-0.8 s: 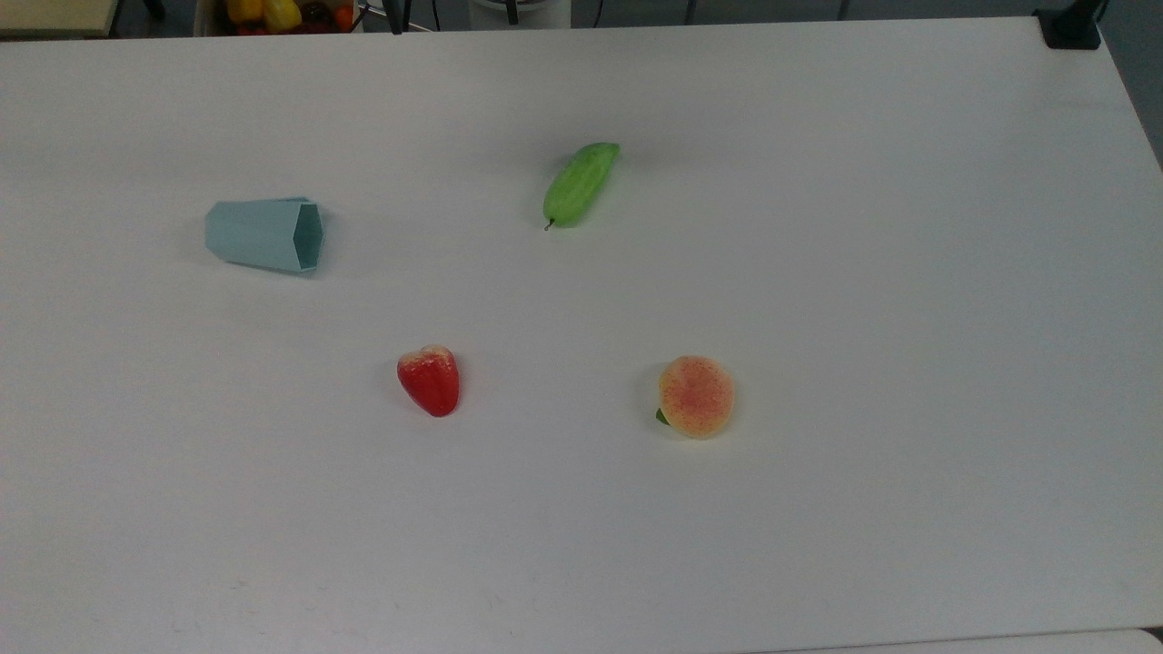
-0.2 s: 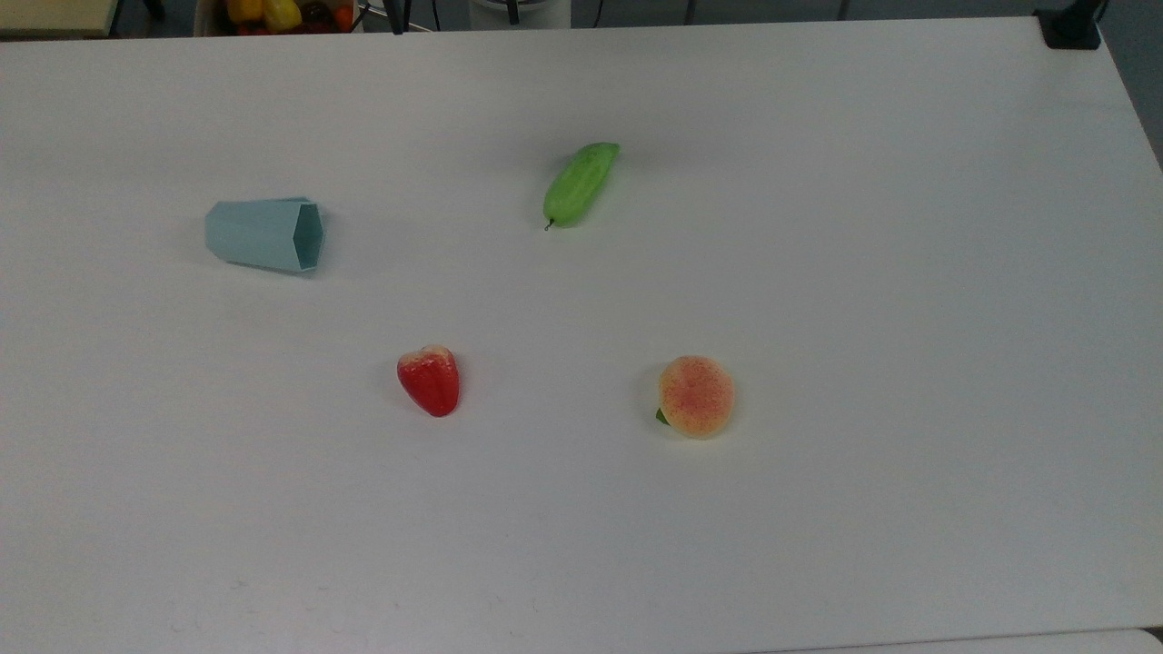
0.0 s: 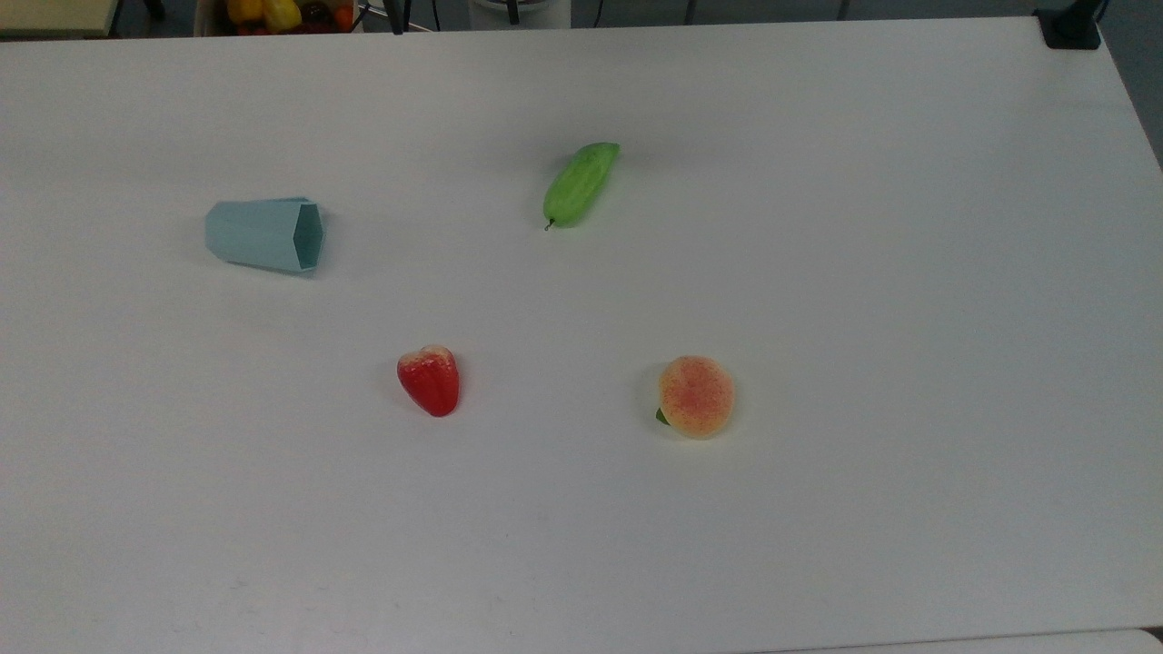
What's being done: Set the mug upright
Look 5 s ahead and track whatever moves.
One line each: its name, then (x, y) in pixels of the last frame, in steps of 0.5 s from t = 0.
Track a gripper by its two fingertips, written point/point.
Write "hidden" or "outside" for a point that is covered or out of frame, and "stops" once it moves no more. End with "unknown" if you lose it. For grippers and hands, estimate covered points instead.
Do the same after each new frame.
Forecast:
light blue hexagonal mug: (265, 236) (265, 236) (265, 236) (265, 236) (265, 236) (265, 236) (266, 234) (274, 229) (297, 212) (368, 173) (427, 184)
gripper: (406, 26)/(511, 22) (406, 27)/(511, 22) (384, 39)/(488, 41) (336, 123)/(431, 141) (297, 174)/(380, 204) (251, 192)/(329, 227) (251, 209)/(303, 231) (253, 209)/(275, 220) (263, 199)/(271, 202) (344, 162)/(353, 163) (403, 196)/(411, 194)

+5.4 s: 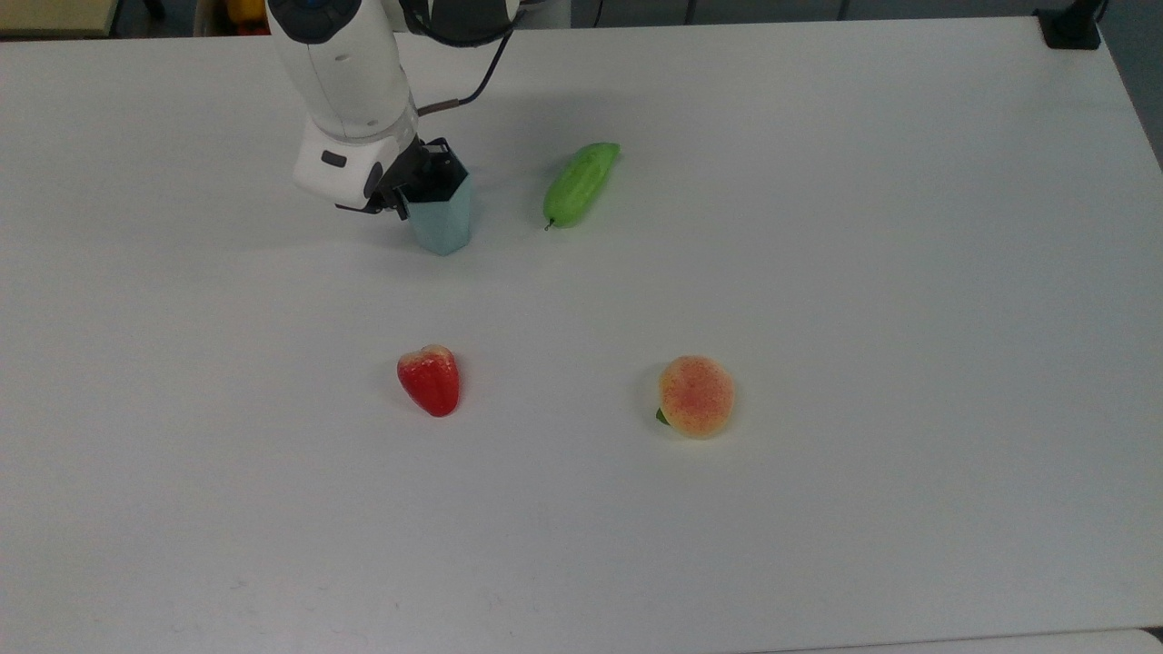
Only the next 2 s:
gripper: (407, 222)/(415, 220) (378, 232)/(431, 216) (373, 121)/(473, 119) outside outside

